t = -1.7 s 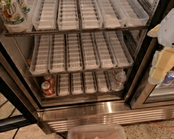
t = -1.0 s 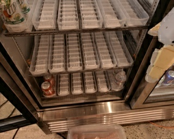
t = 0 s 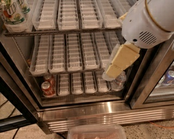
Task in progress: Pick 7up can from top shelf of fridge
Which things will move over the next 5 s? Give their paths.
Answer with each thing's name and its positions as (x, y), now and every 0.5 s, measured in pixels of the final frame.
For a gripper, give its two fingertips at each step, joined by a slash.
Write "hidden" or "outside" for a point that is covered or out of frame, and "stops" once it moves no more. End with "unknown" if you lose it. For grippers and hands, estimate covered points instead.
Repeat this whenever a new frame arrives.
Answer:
robot gripper with yellow fingers: (107, 78)/(119, 19) (86, 80)/(102, 17) (79, 81)/(96, 16) (79, 81)/(96, 16) (79, 81)/(96, 16) (72, 74)/(92, 11) (69, 70)/(90, 7) (66, 67)/(89, 5) (62, 62)/(87, 5) (58, 56)/(85, 5) (55, 51)/(83, 6)

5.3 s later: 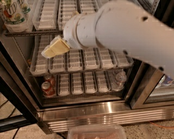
robot gripper with yellow fingers: (43, 55)/(75, 12) (41, 51)/(80, 13) (46, 44)/(93, 14) (39, 44)/(88, 15) (20, 46)/(74, 17) (7, 45)/(69, 16) (0, 44)/(66, 17) (3, 40)/(64, 14) (12, 36)/(67, 12) (6, 34)/(65, 13) (0, 33)/(62, 14)

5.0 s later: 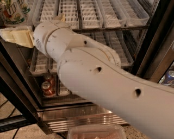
robot gripper with yellow fingers: (0, 33)/(62, 14) (0, 31)/(62, 13) (0, 31)/(63, 13) (0, 39)/(57, 14) (2, 39)/(57, 12) (2, 34)/(54, 8) (0, 25)/(41, 5) (1, 22)/(36, 4) (1, 26)/(40, 2) (0, 31)/(46, 1) (0, 29)/(43, 2)

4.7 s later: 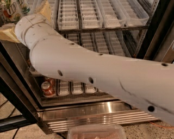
robot gripper with yellow fingers: (0, 31)/(46, 1) (0, 29)/(41, 2) (0, 26)/(39, 1) (0, 22)/(33, 0) (0, 22)/(31, 1) (0, 22)/(31, 2) (0, 22)/(30, 4) (0, 19)/(30, 3) (0, 13)/(32, 1) (0, 13)/(29, 1) (0, 12)/(26, 2)

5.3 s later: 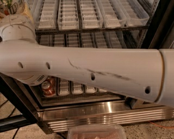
white 7up can: (12, 11) (12, 11) (12, 10) (12, 7) hidden hidden (50, 1) (50, 1) (49, 1) (49, 2) (46, 4)
white 7up can: (21, 3) (21, 3) (21, 3) (21, 3) hidden hidden (12, 13) stops
robot gripper with yellow fingers: (0, 12)/(24, 3) (0, 11)/(24, 2) (0, 11)/(23, 2) (0, 7)/(23, 1) (3, 2)/(25, 0) (15, 0)/(36, 0) (38, 0)/(58, 0) (38, 0)/(58, 0) (37, 0)/(57, 0) (36, 0)/(57, 0) (32, 1)/(53, 0)

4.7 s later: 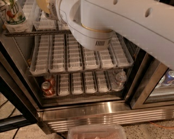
white 7up can: (49, 2) (45, 4) (38, 4) (31, 3) (23, 2) (26, 3) (44, 13) (63, 25) (70, 34) (70, 41) (57, 42)
robot gripper with yellow fingers: (36, 0)/(57, 0) (30, 2)/(52, 0) (22, 2)/(45, 0) (13, 1)/(37, 0) (3, 0)/(29, 0) (6, 0)/(31, 0) (26, 13)/(49, 6) (47, 30)/(66, 17) (56, 40)/(72, 26) (55, 48)/(71, 32) (41, 51)/(56, 32)

